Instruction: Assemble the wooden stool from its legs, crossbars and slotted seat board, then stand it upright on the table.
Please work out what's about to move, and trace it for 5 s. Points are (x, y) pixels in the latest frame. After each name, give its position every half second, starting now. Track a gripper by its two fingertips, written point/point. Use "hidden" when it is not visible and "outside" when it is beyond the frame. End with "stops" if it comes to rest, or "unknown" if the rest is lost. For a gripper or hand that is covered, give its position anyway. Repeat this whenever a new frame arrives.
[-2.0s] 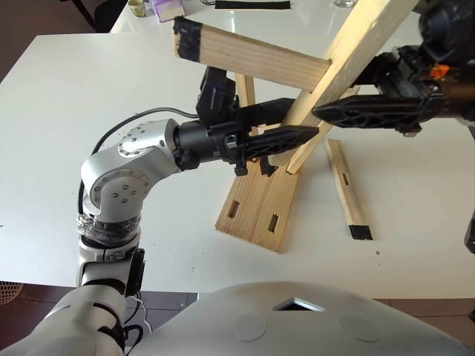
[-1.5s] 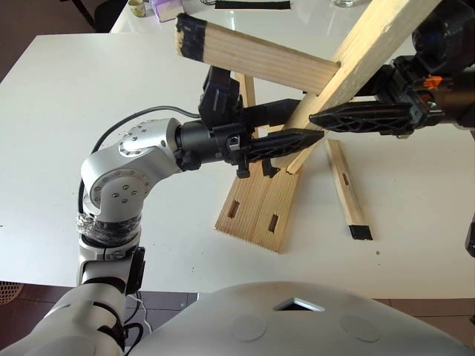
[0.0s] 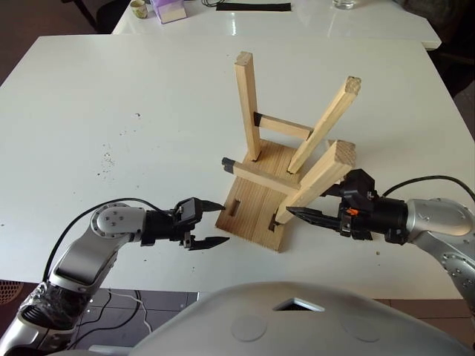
slotted wooden seat board with two legs and crossbar: (273, 166) (274, 160) (275, 154) (278, 143) (281, 140) stops
wooden leg with crossbar: (303, 178) (303, 187) (303, 195) (309, 172) (318, 170) stops
left gripper: (226, 208)/(230, 238) (229, 204)/(234, 234) (233, 201)/(238, 231) (240, 199)/(246, 228) (240, 201)/(246, 231) (233, 201)/(243, 229) (221, 179)/(235, 204) (209, 158)/(227, 179) (199, 138)/(219, 158) (207, 139)/(227, 158) (216, 142)/(235, 162)
right gripper: (310, 190)/(286, 208) (308, 194)/(284, 212) (306, 198)/(283, 215) (312, 179)/(292, 195) (321, 178)/(304, 202) (351, 173)/(334, 200) (355, 175)/(340, 194) (359, 178)/(346, 187) (368, 164)/(357, 174) (372, 175)/(358, 189) (371, 188)/(356, 200)

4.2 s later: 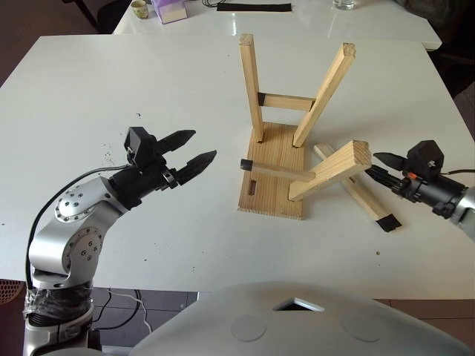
wooden leg with crossbar: (318, 170) (318, 170) (318, 170) (318, 170) (318, 170) (318, 170) (318, 170) (318, 170) (318, 170) (320, 170) (328, 166)
slotted wooden leg with black tip: (355, 186) (355, 186) (351, 185) (393, 97) (406, 31) (325, 53) (321, 49) (312, 31) (235, 37) (171, 138) (200, 162)
left gripper: (196, 131)/(217, 151) (212, 141)/(231, 161) (218, 143)/(237, 162) (256, 64)/(286, 85) (289, 2)/(330, 25) (303, 12)/(352, 32) (297, 12)/(343, 28) (270, 0)/(309, 0) (180, 24)/(202, 29) (191, 124)/(198, 151) (216, 149)/(221, 174)
right gripper: (373, 154)/(363, 168) (372, 184)/(357, 197) (370, 191)/(355, 202) (400, 106)/(386, 113) (411, 45)/(400, 58) (364, 75)/(357, 121) (364, 72)/(356, 120) (374, 52)/(359, 101) (417, 60)/(407, 82) (415, 102)/(403, 121) (393, 108)/(383, 129)

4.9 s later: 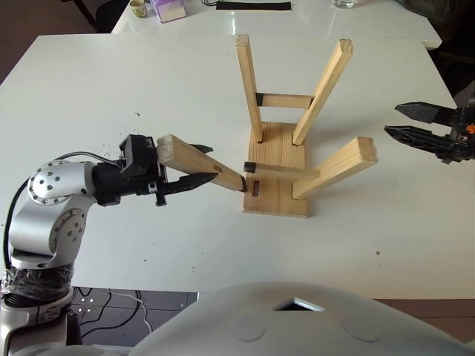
slotted wooden seat board with two legs and crossbar: (284, 139) (286, 134) (286, 133) (285, 128) (286, 118) (282, 106) (283, 116) (291, 130) (291, 120) (292, 116) (293, 115)
wooden leg with crossbar: (324, 168) (343, 158) (342, 157) (339, 149) (336, 135) (330, 117) (328, 135) (333, 155) (339, 140) (341, 132) (343, 131)
slotted wooden leg with black tip: (198, 162) (208, 162) (225, 169) (231, 161) (243, 141) (245, 125) (240, 137) (247, 145) (255, 139) (259, 136) (261, 135)
left gripper: (214, 149)/(219, 174) (223, 149)/(229, 174) (239, 155)/(245, 180) (244, 148)/(249, 172) (255, 129)/(260, 152) (256, 113)/(261, 134) (252, 127)/(255, 149) (260, 136)/(260, 157) (267, 130)/(270, 150) (271, 126)/(274, 147) (272, 124)/(276, 145)
right gripper: (394, 108)/(384, 128) (388, 111)/(380, 131) (379, 117)/(372, 143) (372, 121)/(363, 146) (366, 132)/(351, 152) (368, 126)/(355, 147) (315, 109)/(304, 129) (304, 131)/(295, 152) (375, 56)/(348, 77) (381, 29)/(347, 48) (344, 33)/(309, 49)

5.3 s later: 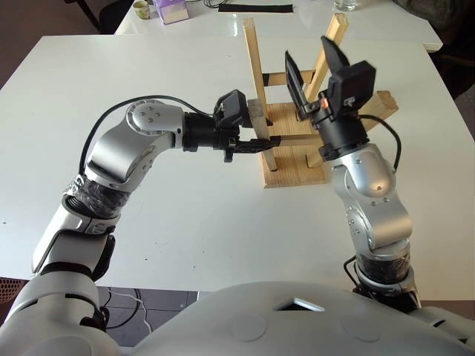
slotted wooden seat board with two legs and crossbar: (293, 115) (292, 115) (290, 115) (289, 115) (288, 113) (288, 111) (281, 109) (272, 125) (270, 129) (270, 129) (264, 127)
wooden leg with crossbar: (344, 130) (342, 129) (340, 128) (338, 127) (337, 126) (336, 124) (328, 121) (347, 127) (352, 129) (352, 129) (350, 115)
slotted wooden leg with black tip: (262, 134) (261, 134) (260, 133) (260, 133) (260, 132) (260, 131) (253, 129) (284, 156) (292, 163) (292, 163) (300, 157)
left gripper: (273, 123)/(277, 144) (272, 123)/(276, 143) (271, 123)/(275, 143) (270, 122)/(274, 142) (271, 121)/(275, 142) (272, 120)/(275, 141) (263, 119)/(267, 140) (294, 147)/(304, 174) (255, 161)/(263, 187) (193, 126)/(211, 142) (209, 109)/(225, 129)
right gripper: (322, 36)/(286, 50) (376, 50)/(341, 62) (430, 65)/(395, 74) (468, 75)/(431, 82) (439, 65)/(399, 72) (410, 54)/(366, 62) (394, 75)/(363, 82) (384, 66)/(347, 79) (402, 113)/(368, 131) (362, 168)/(344, 190) (342, 160)/(326, 180)

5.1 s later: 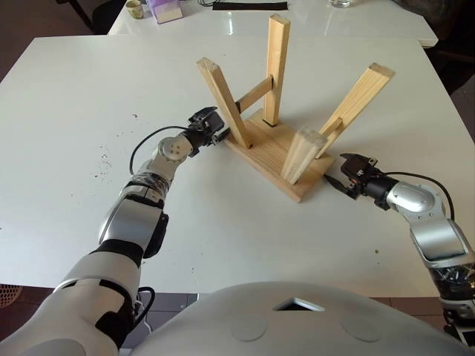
slotted wooden seat board with two legs and crossbar: (262, 126) (247, 142) (250, 146) (249, 163) (249, 174) (249, 185) (249, 191) (249, 193) (249, 196) (255, 191) (263, 185)
wooden leg with crossbar: (350, 111) (324, 99) (324, 101) (321, 112) (313, 133) (304, 157) (300, 168) (299, 171) (298, 174) (303, 175) (308, 174)
slotted wooden leg with black tip: (302, 155) (326, 154) (333, 155) (341, 168) (333, 160) (322, 146) (317, 143) (316, 146) (314, 150) (319, 138) (326, 122)
left gripper: (217, 108)/(231, 128) (200, 139)/(217, 159) (203, 165)/(217, 181) (203, 186)/(215, 204) (196, 192)/(206, 213) (187, 194)/(195, 219) (190, 197)/(197, 224) (201, 203)/(207, 229) (212, 208)/(217, 234) (209, 208)/(216, 234) (203, 207)/(212, 233)
right gripper: (340, 155)/(324, 174) (340, 148)/(319, 166) (352, 165)/(336, 182) (343, 180)/(329, 200) (347, 186)/(335, 211) (353, 190)/(346, 219) (348, 196)/(342, 227) (336, 204)/(330, 234) (323, 211)/(317, 240) (328, 213)/(321, 239) (337, 213)/(329, 236)

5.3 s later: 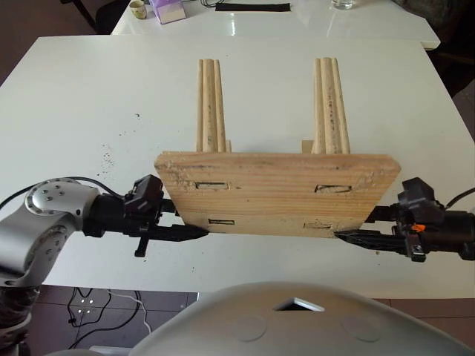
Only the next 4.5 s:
slotted wooden seat board with two legs and crossbar: (267, 181) (271, 187) (270, 169) (266, 139) (257, 121) (246, 111) (235, 101) (231, 96) (232, 94) (234, 93)
wooden leg with crossbar: (312, 174) hidden hidden hidden hidden hidden (273, 104) (274, 104) (276, 103) (278, 103)
slotted wooden leg with black tip: (330, 113) (336, 208) (330, 224) (313, 199) (302, 184) (295, 168) (288, 153) (286, 147) stops
left gripper: (199, 207)/(209, 233) (166, 210)/(177, 231) (177, 195)/(186, 200) (199, 157)/(208, 150) (193, 132)/(198, 122) (175, 121)/(175, 108) (158, 110)/(152, 94) (154, 110)/(152, 97) (159, 116)/(166, 110) (164, 123)/(180, 124)
right gripper: (343, 214)/(333, 234) outside (369, 205)/(388, 218) (354, 192)/(369, 208) (344, 170)/(352, 186) (344, 147)/(345, 160) (345, 125)/(338, 134) (348, 112)/(335, 119) (353, 105)/(336, 110) (357, 98)/(337, 102)

